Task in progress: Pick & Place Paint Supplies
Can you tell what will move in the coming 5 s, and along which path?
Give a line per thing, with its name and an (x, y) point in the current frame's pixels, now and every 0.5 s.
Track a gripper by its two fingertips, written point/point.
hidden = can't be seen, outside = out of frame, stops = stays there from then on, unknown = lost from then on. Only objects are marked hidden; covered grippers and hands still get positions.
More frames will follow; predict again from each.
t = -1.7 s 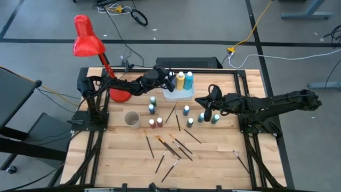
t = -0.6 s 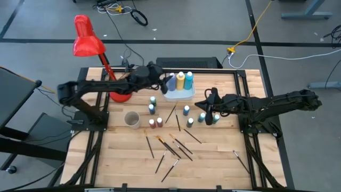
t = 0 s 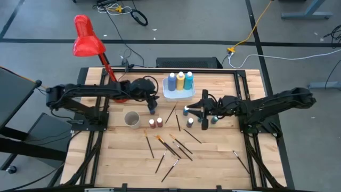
small green paint bottle: hidden hidden hidden hidden (161, 93) (164, 84) hidden hidden hidden hidden hidden
robot's left gripper: (156, 92)/(159, 97) (153, 94)/(157, 99) (152, 93)/(156, 99) (152, 95)/(156, 100) (158, 91)/(160, 94) (163, 75)/(166, 78) (165, 78)/(168, 81) (165, 78)/(168, 81) (165, 78)/(168, 82) (163, 80)/(167, 85) (171, 86)/(172, 89)

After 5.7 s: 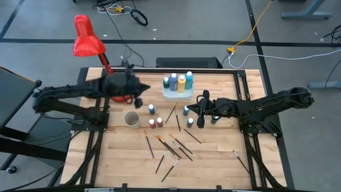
small blue paint bottle: (186, 110) (186, 110) (186, 110) (186, 110) (186, 110) (186, 110) (186, 111) (186, 106) (187, 99) (188, 93) (190, 89)
robot's right gripper: (187, 106)/(187, 106) (182, 91)/(182, 90) (177, 84)/(177, 84) (178, 84)/(178, 84) (179, 87)/(179, 87) (180, 109)/(180, 104) (184, 111)/(185, 103) (186, 111)/(187, 105) (187, 105)/(187, 101) (192, 85)/(194, 82) (192, 84)/(194, 81)

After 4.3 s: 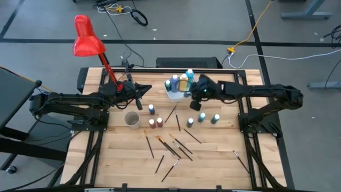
small blue paint bottle: (188, 94) (189, 91) (190, 87) (192, 84) stops
small dark navy paint bottle: (190, 123) (190, 123) (190, 123) (190, 123) (190, 123) (190, 123) (189, 121) (188, 113) (187, 106) (188, 95) (193, 87)
robot's right gripper: (188, 93)/(190, 89) (192, 84)/(195, 81) (191, 84)/(194, 81) (192, 88)/(195, 83) (187, 114)/(187, 108) (188, 126)/(187, 119) (189, 125)/(190, 117) (189, 123)/(190, 116) (188, 121)/(188, 118) (188, 94)/(189, 90) (195, 88)/(197, 85)

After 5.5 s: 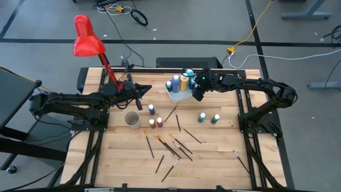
small teal paint bottle: (201, 117) (201, 117) (201, 117) (201, 117) (201, 117) (201, 117) (201, 117) (198, 113) (194, 98) (191, 86) (190, 85)
robot's right gripper: (196, 88)/(198, 85) (195, 87)/(198, 83) (193, 88)/(196, 82) (194, 101)/(196, 95) (199, 120)/(199, 113) (201, 119)/(202, 111) (202, 117)/(204, 111) (197, 117)/(198, 113) (188, 103)/(189, 99) (192, 87)/(193, 83) (191, 87)/(193, 84)

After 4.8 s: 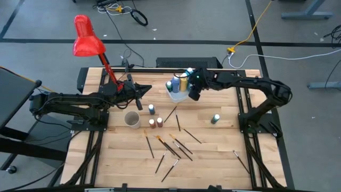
small dark green paint bottle: (215, 119) (215, 119) (215, 119) (215, 119) hidden hidden hidden hidden (192, 107) (188, 84) (187, 77)
robot's right gripper: (191, 86)/(193, 83) (188, 85)/(190, 81) (189, 87)/(192, 81) (200, 106)/(201, 100) (212, 119)/(214, 112) (214, 119)/(216, 113) (215, 121)/(217, 114) (215, 120)/(216, 116) (192, 105)/(193, 101) (192, 89)/(193, 85) (196, 86)/(197, 83)

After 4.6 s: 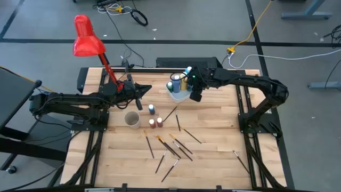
small dark green paint bottle: (187, 79) (187, 76) (188, 73) hidden hidden hidden hidden hidden hidden hidden (194, 85)
robot's left gripper: (152, 86)/(152, 86) (152, 86)/(152, 86) (152, 86)/(152, 86) (152, 86)/(152, 86) (152, 86)/(152, 86) (152, 86)/(152, 86) (152, 86)/(152, 86) (152, 86)/(152, 86) (153, 89)/(153, 89) (156, 93)/(156, 95) (162, 103)/(162, 107)
robot's right gripper: (193, 88)/(194, 84) (196, 86)/(197, 82) (193, 84)/(196, 80) (192, 86)/(194, 81) (186, 92)/(187, 87) (189, 89)/(189, 89) (191, 87)/(191, 87) (190, 90)/(191, 90) (194, 91)/(196, 87) (198, 103)/(200, 99) (198, 118)/(198, 114)

